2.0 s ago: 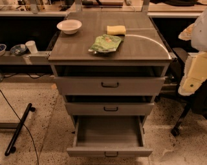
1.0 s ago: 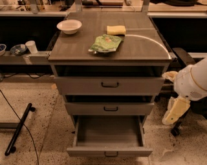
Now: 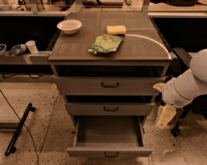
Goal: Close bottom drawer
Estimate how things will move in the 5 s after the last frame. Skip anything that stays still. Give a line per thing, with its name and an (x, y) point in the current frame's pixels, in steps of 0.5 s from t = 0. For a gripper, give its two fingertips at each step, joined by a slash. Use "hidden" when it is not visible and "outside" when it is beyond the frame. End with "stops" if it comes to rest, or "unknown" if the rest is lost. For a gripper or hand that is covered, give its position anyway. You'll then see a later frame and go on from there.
robot gripper: (154, 86)/(159, 126) (150, 100)/(155, 140) (147, 110)/(151, 150) (143, 114)/(147, 149) (136, 123)/(139, 154) (135, 123)/(137, 154) (133, 127)/(134, 157) (131, 133)/(131, 152) (128, 139)/(128, 148) (129, 144)/(129, 148) (128, 150)/(129, 153)

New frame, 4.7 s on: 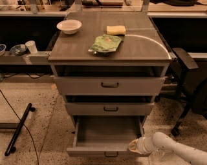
gray drawer with black handle: (109, 137) (109, 137) (109, 137) (109, 137) (109, 137) (109, 135) (109, 132) stops
robot gripper: (129, 146)/(129, 149) (128, 151)/(128, 153) (127, 152)/(128, 155) (127, 152)/(127, 155) (127, 151)/(128, 158) (128, 148)/(130, 163) (129, 139)/(136, 164) (127, 144)/(131, 163) (127, 149)/(128, 158) (127, 152)/(127, 155) (126, 151)/(126, 154)

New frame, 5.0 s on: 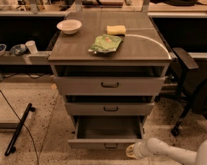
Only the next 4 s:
gray drawer with black handle: (109, 132) (109, 132) (109, 132) (109, 130) (109, 125) (109, 125) (109, 125) (109, 124) (109, 121)
robot gripper: (126, 151)/(126, 154) (125, 149)/(126, 152) (125, 148)/(125, 150) (125, 145)/(126, 154) (126, 135)/(129, 163) (125, 138)/(127, 158) (124, 142)/(125, 152) (124, 138)/(125, 146) (125, 126)/(126, 151)

